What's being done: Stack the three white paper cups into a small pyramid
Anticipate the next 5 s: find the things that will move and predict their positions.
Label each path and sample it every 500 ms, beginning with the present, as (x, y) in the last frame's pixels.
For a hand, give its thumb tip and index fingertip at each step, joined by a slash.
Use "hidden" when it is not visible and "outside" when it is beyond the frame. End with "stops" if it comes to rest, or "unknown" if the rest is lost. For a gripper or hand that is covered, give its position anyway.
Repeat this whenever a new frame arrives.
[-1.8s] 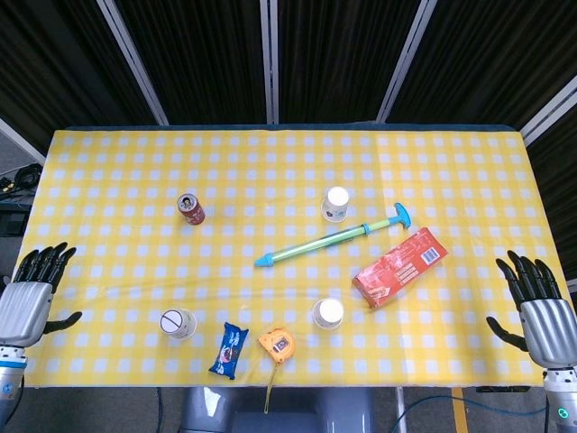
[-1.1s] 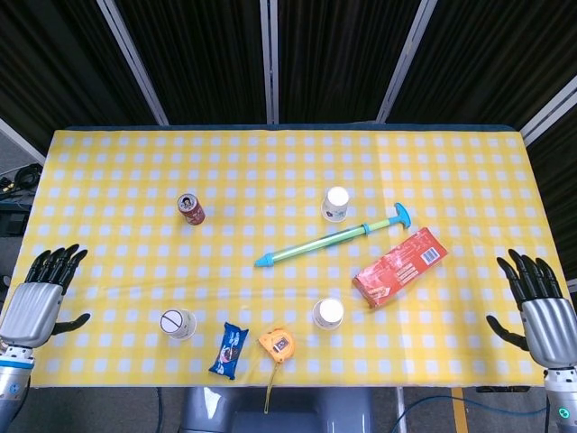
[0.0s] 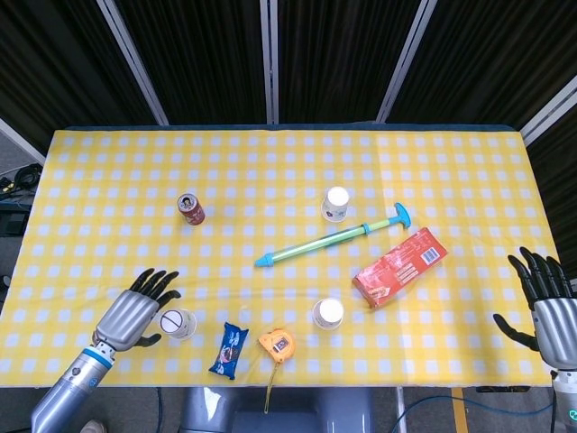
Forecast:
white paper cup with line on base: (178, 324) (178, 324) (190, 307) (236, 297) (275, 305) (295, 311) stops
left robot hand: (160, 336)/(180, 296) (166, 335)/(179, 308) (178, 317)/(191, 291) (223, 307)/(238, 282) (264, 313)/(280, 290) (284, 318)/(301, 296) (282, 318)/(309, 281) (228, 312)/(253, 258) (157, 306)/(168, 246) (123, 303)/(124, 242) (123, 301)/(125, 240)
right robot hand: (494, 315)/(508, 256) (497, 313)/(513, 254) (499, 312)/(517, 252) (504, 310)/(525, 250) (511, 307)/(536, 246) (515, 306)/(542, 244) (515, 306)/(541, 246) (505, 307)/(527, 247) (466, 291)/(475, 232) (379, 251)/(370, 200) (345, 228)/(335, 184)

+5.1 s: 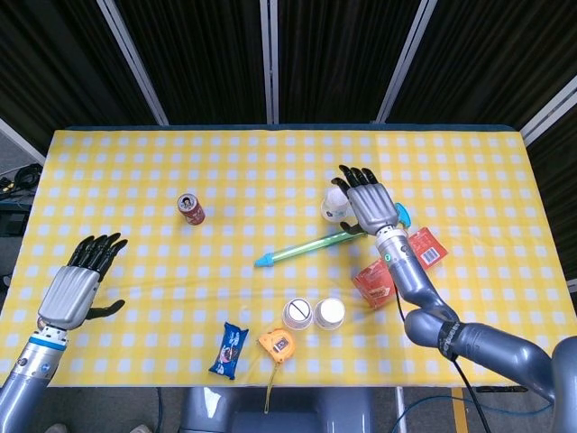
white paper cup with print: (335, 204) (335, 204) (335, 205) (334, 205) (331, 202) (338, 209) (347, 236) (333, 272) (318, 296) (316, 309) (315, 310)
right robot hand: (342, 224)/(332, 181) (344, 219)/(336, 182) (342, 214)/(333, 185) (340, 211)/(331, 186) (337, 207)/(328, 184) (345, 217)/(334, 191) (358, 246)/(345, 217) (344, 282)/(329, 253) (329, 305)/(312, 277) (325, 318)/(307, 290) (329, 318)/(310, 290)

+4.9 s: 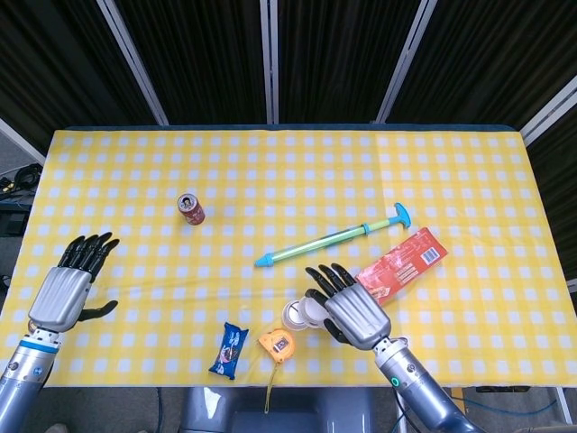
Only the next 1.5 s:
right robot hand: (325, 320)/(307, 294) (344, 310)/(324, 275) (391, 294)/(378, 242) (485, 300)/(492, 245)

